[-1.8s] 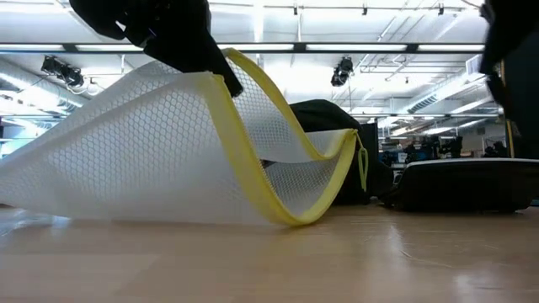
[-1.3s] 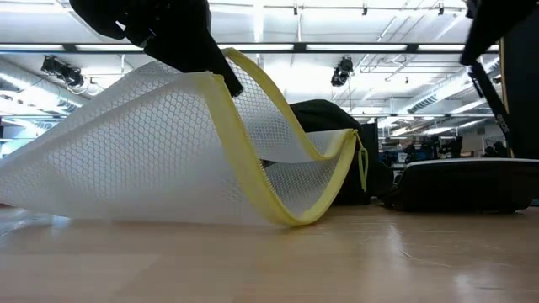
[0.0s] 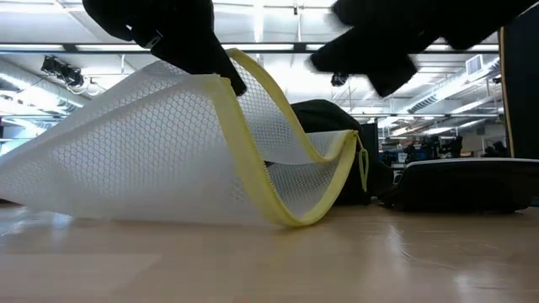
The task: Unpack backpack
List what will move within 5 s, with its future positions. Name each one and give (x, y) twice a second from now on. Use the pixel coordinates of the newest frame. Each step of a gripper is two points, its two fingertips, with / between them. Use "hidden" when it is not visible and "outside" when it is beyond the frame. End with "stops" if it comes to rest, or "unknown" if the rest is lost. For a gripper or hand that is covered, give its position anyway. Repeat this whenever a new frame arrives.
white mesh pouch with yellow zipper: (185, 152) (179, 152) (198, 139) (202, 166) (202, 171) (187, 191) (171, 211) (165, 212) (168, 200) (202, 187) (244, 173)
pink and white playing card box: hidden hidden hidden hidden hidden hidden (207, 211) (192, 212) hidden hidden hidden
robot's left gripper: (245, 94)/(245, 94) (243, 97)/(243, 97) (278, 33)/(278, 32) outside (143, 27)/(127, 21) (132, 209)/(127, 215) (180, 190)/(175, 191) (150, 195)/(139, 197) (104, 191)/(91, 191) (93, 207)/(79, 208) (118, 223)/(104, 224)
robot's right gripper: (334, 19)/(314, 57) (248, 154)/(256, 156) (298, 207)/(302, 202) (312, 215)/(317, 208) (315, 217)/(319, 210) (311, 219)/(315, 213) (291, 208)/(290, 204) (285, 202)/(283, 195) (281, 196)/(280, 192) (253, 143)/(249, 151) (247, 130)/(243, 141)

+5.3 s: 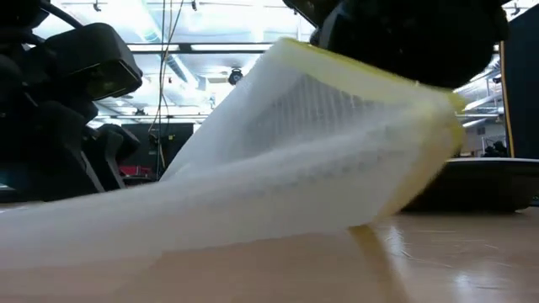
white mesh pouch with yellow zipper: (244, 168) (235, 171) (234, 173) (231, 162) (232, 163) (241, 176) (261, 183) (274, 168) (253, 147) (237, 139) (253, 156)
robot's right gripper: (251, 129)/(239, 134) (200, 229)/(198, 198) (212, 229)/(214, 208) (219, 181)/(213, 166) (223, 192)/(223, 177) (264, 225)/(249, 206) (279, 234)/(262, 221) (315, 234)/(268, 211) (269, 207)/(238, 189) (233, 141)/(205, 151) (255, 255)/(220, 230)

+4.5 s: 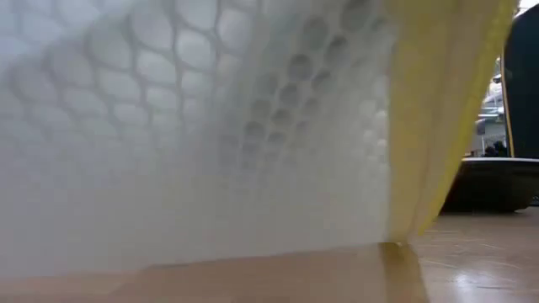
white mesh pouch with yellow zipper: (236, 139) (254, 157) (273, 176) (288, 190) (293, 193) stops
pink and white playing card box: hidden hidden hidden hidden (467, 67) (493, 110) hidden (487, 97) (513, 94) hidden hidden
robot's left gripper: (137, 219)/(125, 221) (138, 221)/(126, 223) (140, 225)/(128, 227) (139, 226)/(127, 228) (138, 227)/(126, 229) (143, 224)/(133, 226) stops
robot's right gripper: (229, 140)/(203, 150) (257, 258)/(221, 232) (273, 235)/(245, 218) (402, 143)/(359, 142) (473, 62)/(425, 74) (518, 138)/(477, 152) outside/(491, 219) (521, 152)/(466, 165) outside outside outside

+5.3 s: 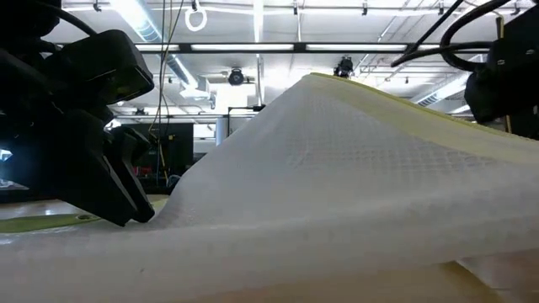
white mesh pouch with yellow zipper: (296, 195) (296, 196) (297, 196) (298, 197) (289, 190) (262, 188) (238, 191) (229, 188) (232, 173) (223, 177) (235, 167)
white power adapter: hidden hidden hidden hidden hidden hidden hidden hidden (240, 187) (236, 195) (294, 121)
robot's left gripper: (142, 224)/(133, 226) (141, 225)/(133, 226) (142, 224)/(133, 226) (144, 222)/(136, 223) (146, 221)/(138, 222) (144, 214)/(136, 216) (151, 172)/(147, 176) (160, 189)/(157, 193) (186, 212)/(183, 217) (187, 219)/(184, 224) (184, 221)/(181, 226)
robot's right gripper: outside outside outside (476, 97)/(420, 130) (312, 144)/(293, 148) (240, 196)/(238, 186) (281, 223)/(265, 211) (235, 178)/(239, 164) (195, 193)/(201, 183) (205, 237)/(213, 223) (233, 188)/(236, 181)

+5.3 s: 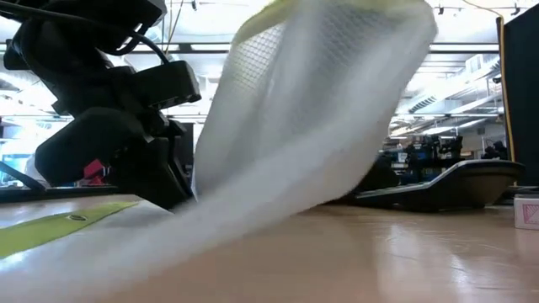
white mesh pouch with yellow zipper: (244, 160) (282, 210) (282, 213) (282, 214) (283, 215) (286, 218) (288, 217) (282, 226) (280, 226) (274, 213) (263, 186)
white power adapter: (337, 67) (449, 39) (501, 147) hidden hidden hidden hidden (515, 205) stops
red patterned packet: hidden (240, 192) (240, 192) (240, 192) (240, 192) (240, 192) (238, 192) (232, 194) (235, 194) (244, 191) (255, 186)
robot's left gripper: (184, 221)/(180, 227) (185, 221)/(181, 226) (185, 220)/(182, 225) (187, 220)/(183, 225) (189, 218)/(186, 223) (192, 216)/(188, 220) (202, 203)/(199, 205) (175, 146)/(171, 148) (199, 186)/(198, 187) (209, 194)/(209, 194) (225, 204)/(225, 204)
robot's right gripper: (280, 116)/(278, 115) (392, 59)/(379, 65) (432, 152)/(411, 154) (451, 223)/(434, 217) (383, 124)/(365, 131) (280, 145)/(280, 144) (268, 162)/(266, 157) (262, 216)/(264, 201) (263, 217)/(266, 203) (245, 196)/(261, 180) (228, 184)/(247, 178)

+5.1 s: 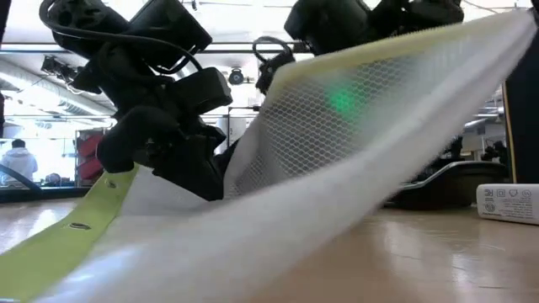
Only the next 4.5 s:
white mesh pouch with yellow zipper: (261, 181) (255, 188) (261, 194) (265, 213) (269, 225) (269, 229) (269, 229) (272, 230) (275, 239) (274, 244)
red patterned packet: (257, 185) (264, 187) (282, 181) (374, 125) (431, 91) hidden hidden hidden hidden hidden
robot's left gripper: (227, 203)/(227, 203) (225, 204)/(225, 204) (198, 222)/(198, 222) (181, 231)/(181, 231) (168, 236)/(168, 236) (166, 237)/(166, 237) (167, 236)/(167, 236) (168, 236)/(168, 236) (191, 212)/(191, 212) (198, 108)/(198, 108)
robot's right gripper: (233, 190)/(251, 183) (230, 217)/(243, 209) (272, 186)/(277, 180) (340, 90)/(335, 97) (456, 137)/(432, 139) outside outside outside (394, 28)/(392, 45) (244, 94)/(247, 99)

